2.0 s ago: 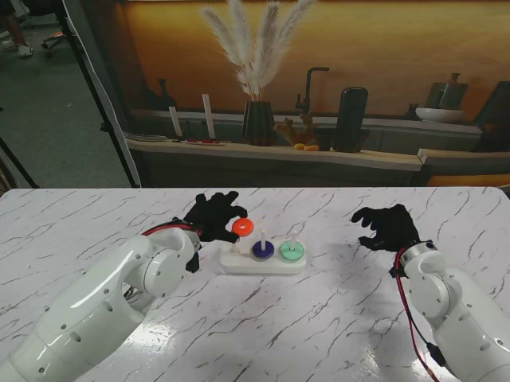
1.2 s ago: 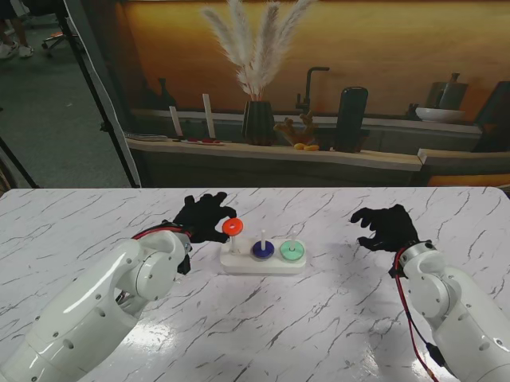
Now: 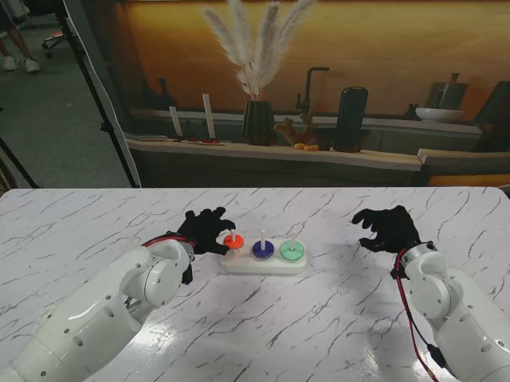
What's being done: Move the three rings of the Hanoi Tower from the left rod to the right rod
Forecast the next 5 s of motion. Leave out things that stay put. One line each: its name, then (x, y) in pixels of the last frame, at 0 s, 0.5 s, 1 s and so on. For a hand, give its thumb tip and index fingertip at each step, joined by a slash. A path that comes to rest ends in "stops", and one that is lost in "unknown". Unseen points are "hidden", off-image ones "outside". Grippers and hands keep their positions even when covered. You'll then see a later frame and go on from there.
left hand: (226, 251)/(233, 227) (229, 263)/(235, 226) (243, 252)/(251, 213) (258, 254)/(267, 215) (262, 261)/(275, 225) (262, 261)/(278, 227) (258, 259)/(274, 226) (257, 259)/(270, 222) (255, 262)/(267, 225) (255, 264)/(264, 228) (254, 265)/(259, 232)

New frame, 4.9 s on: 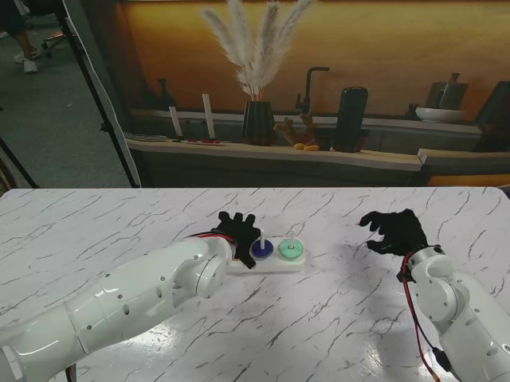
dark blue ring: (262, 249) (262, 248) (262, 248) (262, 248) (262, 248) (262, 248) (262, 248) (262, 247) (262, 240) (261, 233) (263, 226)
left hand: (253, 266)/(259, 233) (258, 262)/(261, 228) (260, 261)/(259, 230) (259, 260)/(259, 232) (257, 262)/(259, 232) (257, 261)/(260, 232) (257, 261)/(260, 232) (256, 259)/(259, 230) (256, 252)/(258, 225) (256, 245)/(258, 220) (257, 239)/(259, 214)

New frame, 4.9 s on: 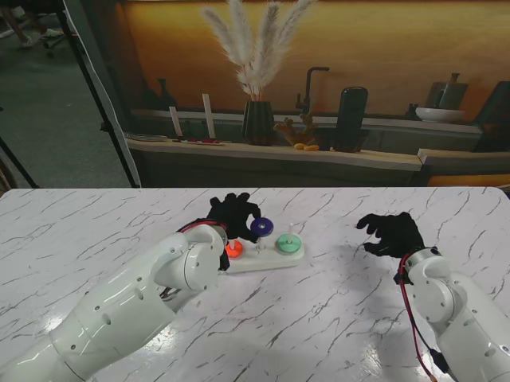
dark blue ring: (261, 227) (269, 222) (281, 223) (290, 223) (292, 224) (292, 224) (293, 223) (293, 223) (291, 223) (291, 224) (292, 228)
left hand: (255, 240)/(257, 215) (263, 235)/(264, 210) (274, 235)/(276, 211) (283, 236)/(285, 211) (286, 237)/(288, 213) (286, 237)/(288, 213) (287, 236)/(289, 212) (287, 236)/(289, 212) (284, 236)/(287, 212) stops

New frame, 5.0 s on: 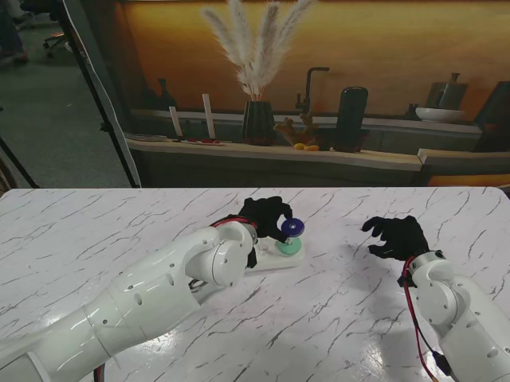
dark blue ring: (292, 228) (291, 232) (290, 238) (290, 244) stops
left hand: (284, 240)/(288, 216) (283, 243)/(287, 220) (282, 243)/(286, 212) (281, 243)/(285, 203) (252, 245)/(254, 206) (233, 253)/(233, 215) (231, 264)/(229, 228) (232, 267)/(229, 233) (233, 265)/(229, 234) stops

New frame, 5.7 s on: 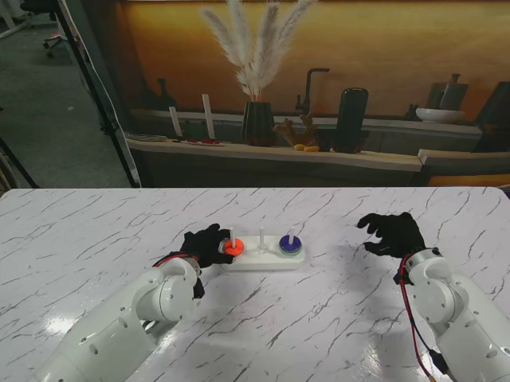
orange ring: (233, 247) (233, 247) (233, 246) (233, 245) (232, 241) (232, 234) (234, 226) (239, 218) (261, 220) (277, 220) (288, 223)
left hand: (232, 259)/(229, 233) (236, 261)/(229, 231) (237, 259)/(232, 232) (236, 257)/(234, 233) (235, 253)/(234, 229) (235, 246)/(234, 222) (237, 238)/(237, 214) (243, 231)/(244, 206) (264, 232)/(266, 208) (281, 232)/(282, 208) (290, 235)/(293, 212)

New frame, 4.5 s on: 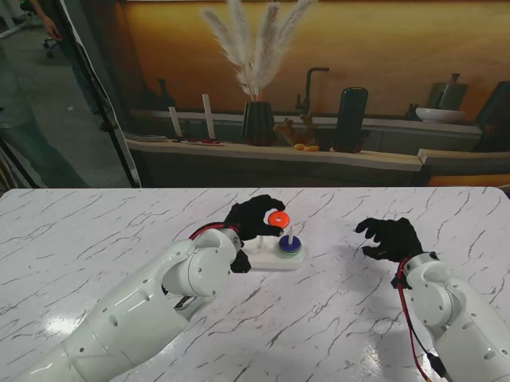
orange ring: (278, 220) (288, 224) (292, 226) (292, 228) (293, 228) (293, 228) (293, 227) (292, 227) (292, 229) (292, 231) (291, 240)
left hand: (281, 232)/(283, 208) (291, 235)/(293, 212) (294, 238)/(297, 214) (295, 240)/(297, 216) (295, 240)/(297, 217) (295, 240)/(298, 217) (295, 238)/(297, 216) (295, 238)/(297, 216) (294, 240)/(296, 217) (294, 241)/(296, 217) (294, 247)/(298, 215)

